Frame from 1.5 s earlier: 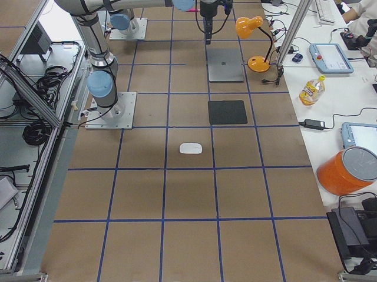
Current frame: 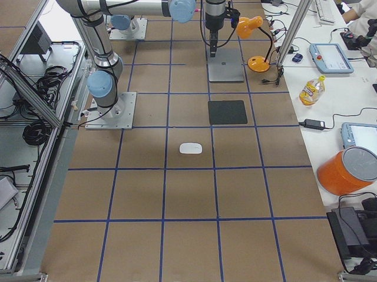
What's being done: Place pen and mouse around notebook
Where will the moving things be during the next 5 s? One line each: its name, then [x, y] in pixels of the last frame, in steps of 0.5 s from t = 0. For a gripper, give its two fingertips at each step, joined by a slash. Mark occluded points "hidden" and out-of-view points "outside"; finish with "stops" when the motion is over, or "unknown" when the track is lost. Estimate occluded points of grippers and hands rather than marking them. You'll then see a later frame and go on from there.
white computer mouse: [191, 149] [191, 149] [191, 149] [191, 149] [191, 149] [191, 149] [191, 149] [192, 148] [196, 144] [218, 121] [229, 111]
pink pen: [193, 11] [193, 11] [193, 11] [193, 11] [193, 11] [193, 11] [193, 11] [194, 10] [196, 8] [201, 6] [204, 11]
left gripper: outside outside outside outside outside [193, 8]/[193, 12] [193, 9]/[193, 11] [193, 9]/[193, 10] [195, 7]/[195, 9] [200, 6]/[201, 7] [203, 10]/[205, 12]
right gripper: [213, 57]/[213, 52] [207, 88]/[208, 83] [201, 119]/[203, 113] [196, 137]/[197, 129] [195, 145]/[196, 136] [194, 154]/[194, 143] [193, 155]/[194, 144] [194, 154]/[195, 143] [198, 150]/[199, 139] [221, 126]/[221, 116] [233, 115]/[232, 106]

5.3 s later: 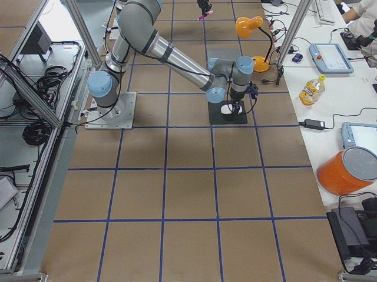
pink pen: [205, 15] [202, 30] [201, 40] [200, 49] [200, 57] [199, 60] stops
left gripper: [204, 15]/[206, 16] [201, 29]/[204, 30] [199, 39]/[203, 40] [199, 48]/[202, 49] [198, 55]/[203, 56] [195, 56]/[204, 57] [194, 51]/[205, 52] [197, 29]/[207, 32] [201, 16]/[209, 19] outside outside
right gripper: [235, 114]/[234, 105] [233, 116]/[233, 107] [230, 105]/[230, 97] [221, 79]/[221, 72] [210, 48]/[210, 44] [212, 43]/[212, 39] [213, 39]/[213, 35] stops

